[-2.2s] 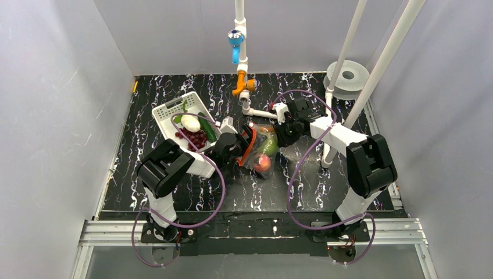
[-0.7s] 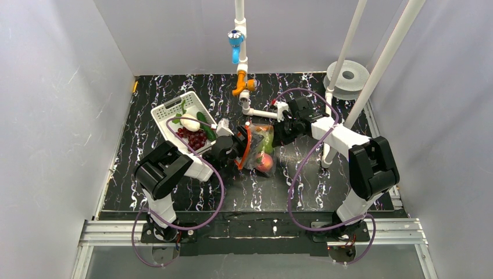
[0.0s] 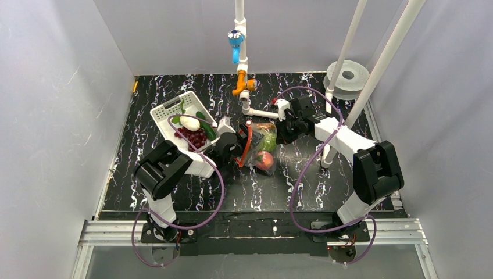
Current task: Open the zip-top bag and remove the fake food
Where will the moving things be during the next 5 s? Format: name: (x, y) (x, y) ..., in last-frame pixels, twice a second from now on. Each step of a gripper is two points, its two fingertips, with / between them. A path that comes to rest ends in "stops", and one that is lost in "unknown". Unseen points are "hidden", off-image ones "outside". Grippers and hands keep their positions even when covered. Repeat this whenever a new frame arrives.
clear zip-top bag with orange zipper: (258, 146) (259, 145) (260, 144) (257, 145) (249, 155) (248, 166) stops
orange fake ginger root: (265, 128) (266, 126) (265, 126) (265, 128) (262, 139) (261, 151) stops
green fake cabbage: (266, 141) (268, 140) (268, 141) (265, 142) (259, 154) (258, 167) stops
red fake peach: (263, 160) (263, 159) (263, 158) (258, 159) (246, 169) (246, 182) (247, 186) (250, 187) stops
robot's left gripper: (250, 142)/(262, 134) (252, 140)/(264, 133) (253, 140)/(267, 133) (260, 136)/(265, 132) (249, 151)/(255, 150) (252, 162)/(258, 161) (249, 162)/(259, 160) (242, 161)/(257, 157) (243, 164)/(256, 159) (243, 159)/(256, 152) (242, 158)/(251, 145)
robot's right gripper: (277, 142)/(277, 142) (284, 135)/(285, 134) (281, 135)/(281, 134) (278, 137)/(278, 137) (273, 145)/(277, 139) (267, 167)/(270, 155) (266, 156)/(267, 155) stops

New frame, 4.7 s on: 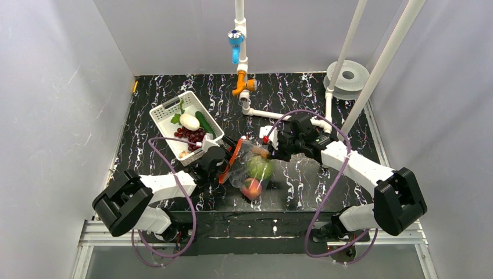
red fake peach: (251, 188) (253, 191) (255, 193) (257, 194) (259, 195) (260, 195) (259, 195) (257, 195) (252, 194) (248, 193) (245, 192)
robot's left gripper: (242, 158)/(251, 145) (235, 147)/(239, 142) (237, 150)/(241, 144) (238, 150)/(239, 149) (244, 158)/(247, 155) (238, 161)/(243, 155) (241, 162)/(246, 155) (247, 160)/(251, 154) (251, 159)/(256, 150) (254, 155)/(255, 152) (252, 152)/(253, 150)
robot's right gripper: (268, 156)/(268, 155) (267, 160)/(267, 160) (268, 160)/(268, 160) (268, 159)/(268, 159) (268, 159)/(268, 159) (268, 159)/(268, 159) (268, 159)/(268, 159) (268, 160)/(268, 160) (266, 161)/(266, 161) (267, 171)/(267, 158) (273, 175)/(272, 158)

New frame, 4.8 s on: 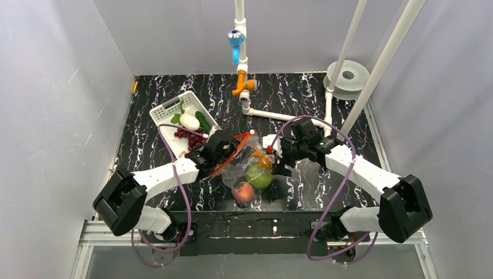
orange fake ginger root: (260, 159) (258, 159) (249, 161) (239, 160) (230, 151) (226, 144) (216, 136) (203, 131) (193, 126) hidden hidden
red fake peach: (243, 192) (249, 194) (256, 193) stops
robot's left gripper: (252, 152)/(254, 149) (251, 152)/(252, 150) (241, 151)/(243, 149) (232, 152)/(234, 152) (227, 141)/(229, 142) (223, 134)/(225, 136) (206, 127)/(209, 128) (194, 124)/(197, 125) (187, 119)/(191, 120) (179, 120)/(182, 120) (168, 124)/(192, 124)
robot's right gripper: (271, 173)/(271, 154) (273, 170)/(273, 165) (278, 162)/(278, 162) stops

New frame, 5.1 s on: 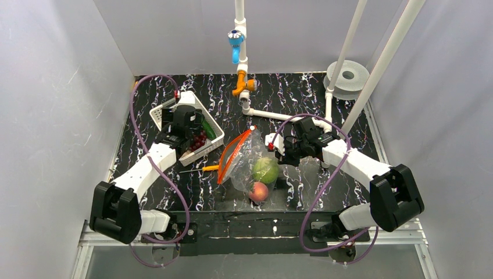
clear zip-top bag with orange zipper: (248, 164) (247, 164) (247, 163) (247, 164) (246, 165) (245, 165) (246, 165) (251, 166) (253, 171) stops
red fake peach: (259, 192) (258, 192) (257, 192) (256, 192) (251, 193) (250, 193) (252, 192) (265, 192) stops
robot's left gripper: (168, 123)/(190, 124) (191, 125)/(213, 127) (216, 152)/(229, 153) (219, 154)/(223, 155) (222, 153)/(226, 154) (216, 143)/(227, 146) (208, 151)/(223, 150) (202, 147)/(211, 147) (227, 158)/(233, 160) (246, 162)/(252, 164) (256, 172)/(265, 174)
robot's right gripper: (278, 162)/(278, 162) (278, 164)/(278, 162) (277, 167)/(278, 157) (276, 172)/(275, 161) (278, 178)/(276, 163) (278, 175)/(278, 161) (278, 167)/(278, 166) (281, 159)/(281, 159) (282, 159)/(282, 159) (280, 160)/(280, 160) (279, 163)/(279, 163)

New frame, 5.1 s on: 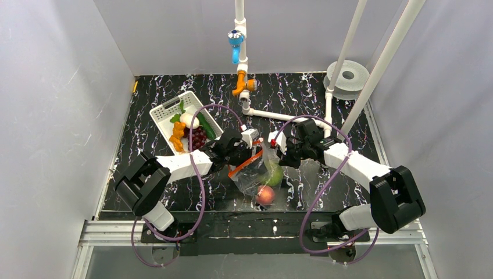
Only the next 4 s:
clear zip-top bag with orange zipper: (257, 171) (257, 172) (257, 172) (258, 173) (255, 172) (252, 170) (251, 167) (252, 164) (252, 162)
green fake cabbage: (270, 174) (270, 175) (271, 177) (272, 180) (269, 177) (266, 174) (260, 168) (254, 162) (250, 158)
robot's left gripper: (258, 171)/(268, 173) (259, 169)/(272, 170) (260, 170)/(273, 170) (263, 174)/(277, 174) (268, 174)/(275, 173) (260, 169)/(267, 169) (258, 162)/(265, 163) (249, 154)/(255, 155) (231, 150)/(238, 151)
robot's right gripper: (279, 164)/(279, 164) (279, 164)/(280, 163) (279, 172)/(280, 159) (279, 176)/(279, 169) (280, 171)/(280, 169) (277, 179)/(278, 159) (277, 172)/(279, 157) (279, 161)/(279, 161) (281, 159)/(281, 159)

